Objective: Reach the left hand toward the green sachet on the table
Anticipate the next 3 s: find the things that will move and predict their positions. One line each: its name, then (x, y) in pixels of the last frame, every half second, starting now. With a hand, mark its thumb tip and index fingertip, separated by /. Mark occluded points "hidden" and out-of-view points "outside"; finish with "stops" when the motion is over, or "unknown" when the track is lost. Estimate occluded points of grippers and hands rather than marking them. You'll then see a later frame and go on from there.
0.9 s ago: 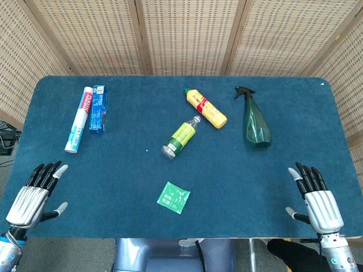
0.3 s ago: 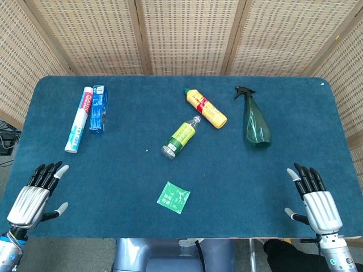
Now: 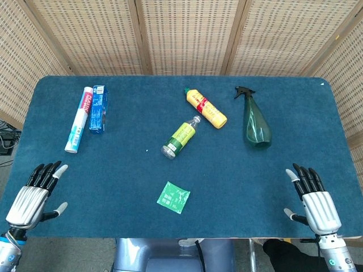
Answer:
left robot hand: (66, 203)/(67, 165) (72, 202)/(74, 165) (103, 199)/(114, 166) (124, 206)/(144, 189) (133, 204)/(153, 191) (141, 207)/(159, 194) (143, 209)/(160, 196)
right robot hand: (285, 209)/(286, 169) (286, 208)/(289, 168) (289, 205)/(293, 167) (293, 202)/(299, 165) (296, 199)/(303, 164) stops

